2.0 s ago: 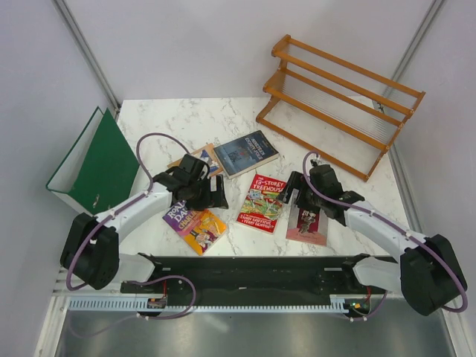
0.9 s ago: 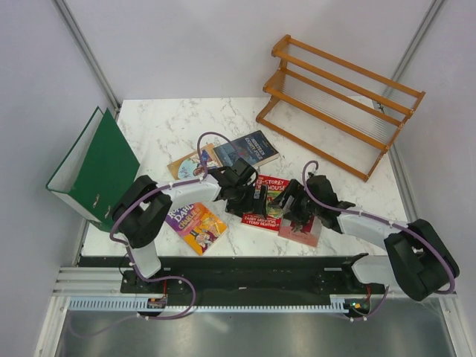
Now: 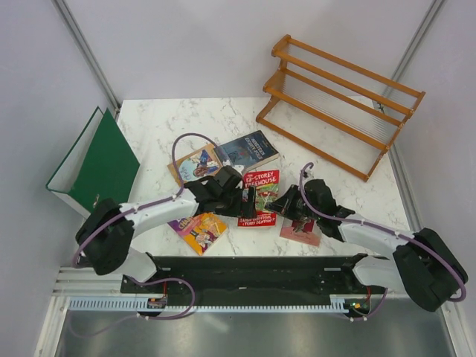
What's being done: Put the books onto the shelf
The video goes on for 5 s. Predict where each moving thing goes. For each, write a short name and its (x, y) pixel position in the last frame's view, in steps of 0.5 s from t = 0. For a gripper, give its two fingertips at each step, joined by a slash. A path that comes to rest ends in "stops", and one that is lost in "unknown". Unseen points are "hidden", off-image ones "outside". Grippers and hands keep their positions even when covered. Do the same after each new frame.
red Treehouse book: (259, 199) (251, 193) (248, 191) (252, 182) (258, 172) (257, 162) (258, 163) (259, 166) (264, 173) (268, 174) (271, 169)
robot's left gripper: (233, 212)/(255, 215) (230, 201)/(246, 201) (249, 196)/(251, 196) (254, 187)/(255, 187) (261, 176)/(263, 176) (260, 168)/(261, 168) (261, 168)/(261, 168) (262, 173)/(262, 173) (267, 180)/(267, 180) (271, 180)/(271, 179) (273, 176)/(274, 175)
robot's right gripper: (267, 208)/(267, 208) (261, 203)/(261, 203) (256, 203)/(261, 205) (258, 203)/(263, 206) (262, 203)/(268, 206) (265, 203)/(272, 205) (267, 209)/(273, 207) (270, 201)/(278, 200) (267, 201)/(277, 201) (266, 199)/(273, 201) (273, 200)/(274, 200)

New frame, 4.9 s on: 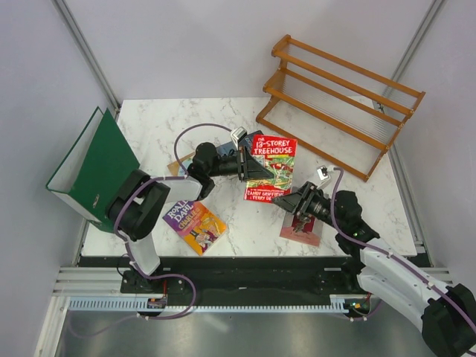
red Treehouse book: (271, 169) (271, 170) (281, 163) (296, 141) (292, 113) (308, 111) (316, 106) (322, 102) (324, 108) stops
robot's left gripper: (274, 176)/(274, 175) (268, 178)/(271, 175) (241, 183)/(253, 181) (223, 199)/(239, 196) (217, 214)/(233, 211) (216, 216)/(232, 213) (215, 219)/(231, 216) (216, 221)/(231, 218) (216, 222)/(231, 220) (216, 226)/(231, 223) (217, 227)/(232, 225)
robot's right gripper: (272, 200)/(275, 201) (274, 198)/(275, 198) (279, 191)/(281, 191) (288, 164)/(290, 165) (285, 137)/(286, 138) (299, 131)/(301, 133) (309, 123)/(311, 125) (313, 120)/(316, 123) (319, 124)/(327, 134) (320, 124)/(332, 137) (325, 135)/(325, 135)

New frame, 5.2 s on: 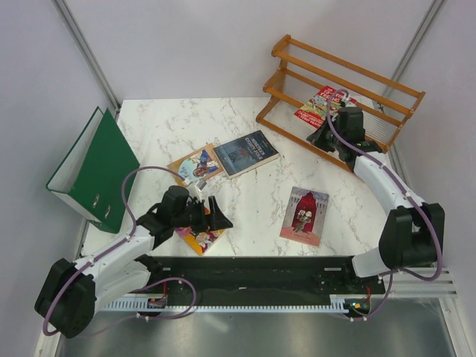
pink and grey illustrated book: (304, 216) (304, 216) (304, 216) (304, 216) (304, 216) (304, 216) (300, 214) (297, 212) (297, 211) (294, 207) (290, 201)
robot's left gripper: (217, 226)/(232, 224) (217, 228)/(231, 226) (217, 228)/(231, 226) (217, 228)/(231, 226) (234, 221)/(250, 221) (268, 216)/(283, 215) (275, 214)/(289, 213) (276, 215)/(290, 213) (276, 215)/(290, 213) (274, 216)/(289, 214) (272, 215)/(287, 213)
robot's right gripper: (309, 139)/(309, 139) (312, 138)/(312, 138) (316, 135)/(316, 135) (316, 131)/(316, 131) (319, 167)/(336, 174) (314, 214)/(330, 224) (304, 218)/(317, 227) (303, 207)/(313, 215) (305, 217)/(317, 227) (298, 206)/(306, 211) (300, 205)/(300, 205)

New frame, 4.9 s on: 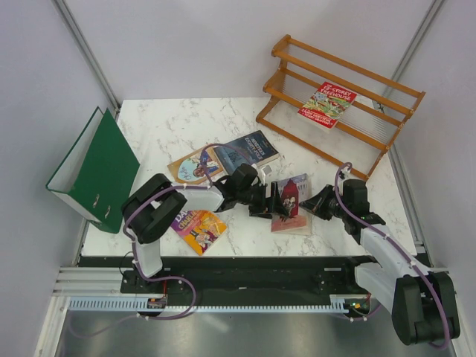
pink and grey illustrated book: (291, 204) (288, 193) (285, 191) (292, 184) (299, 177) (300, 175) (301, 173) (301, 166) (300, 155) (303, 143) (305, 130)
robot's left gripper: (272, 216)/(288, 215) (260, 213)/(275, 210) (275, 198)/(280, 197) (283, 192)/(283, 192) (288, 183)/(288, 183) (289, 183)/(289, 183) (291, 179)/(291, 179) (290, 177)/(291, 177) (265, 183)/(274, 184) (237, 197)/(251, 198) (222, 208)/(237, 210)
robot's right gripper: (300, 205)/(300, 205) (299, 195)/(299, 195) (296, 194)/(296, 194) (296, 196)/(305, 205) (300, 194)/(311, 203) (302, 196)/(310, 201) (302, 199)/(307, 203) (303, 202)/(303, 202) (303, 181)/(303, 181) (305, 170)/(305, 170) (302, 154)/(302, 154)

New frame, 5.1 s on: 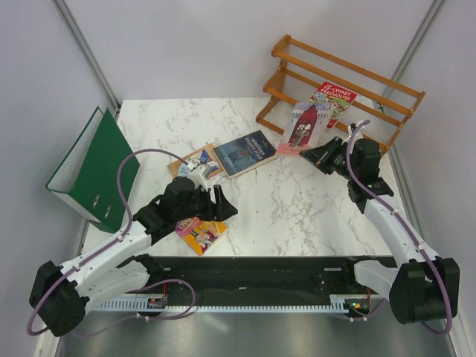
pink and grey illustrated book: (305, 129) (310, 119) (316, 109) (320, 101) (324, 101) (324, 104) stops
robot's left gripper: (222, 209)/(237, 210) (220, 210)/(235, 212) (219, 211)/(234, 212) (219, 211)/(234, 213) (219, 211)/(234, 213) (218, 214)/(233, 215) (218, 215)/(232, 218) (217, 218)/(231, 221) stops
robot's right gripper: (302, 153)/(302, 153) (307, 138)/(307, 138) (309, 129)/(309, 129) (313, 121)/(313, 121) (318, 120)/(318, 120) (319, 119)/(324, 127) (320, 123)/(327, 134) (328, 133)/(333, 139) (301, 127)/(301, 127) (304, 137)/(304, 137) (308, 132)/(308, 132)

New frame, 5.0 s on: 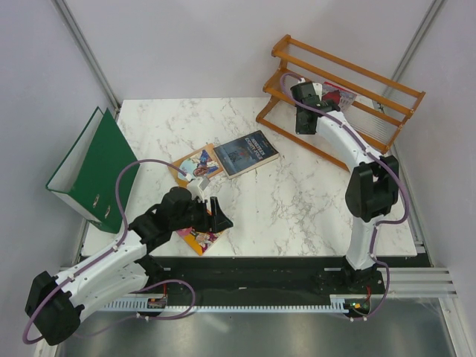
purple and orange Roald Dahl book: (195, 224) (195, 224) (195, 224) (195, 224) (195, 224) (192, 224) (190, 221) (199, 208) (209, 197) (219, 188) (231, 179)
robot's left gripper: (218, 221)/(232, 223) (218, 221)/(232, 223) (216, 223)/(231, 224) (197, 221)/(219, 217) (173, 240)/(193, 224) (181, 243)/(199, 225) (180, 241)/(198, 224) (180, 211)/(197, 196) (200, 199)/(212, 189) (214, 184)/(215, 183) (229, 176)/(230, 175)
robot's right gripper: (308, 132)/(308, 132) (311, 127)/(311, 127) (310, 133)/(310, 133) (258, 172)/(270, 170) (218, 213)/(228, 211) (206, 222)/(212, 222) (206, 223)/(206, 223) (226, 193)/(226, 193) (229, 192)/(229, 192) (235, 195)/(240, 197) (253, 196)/(262, 199)

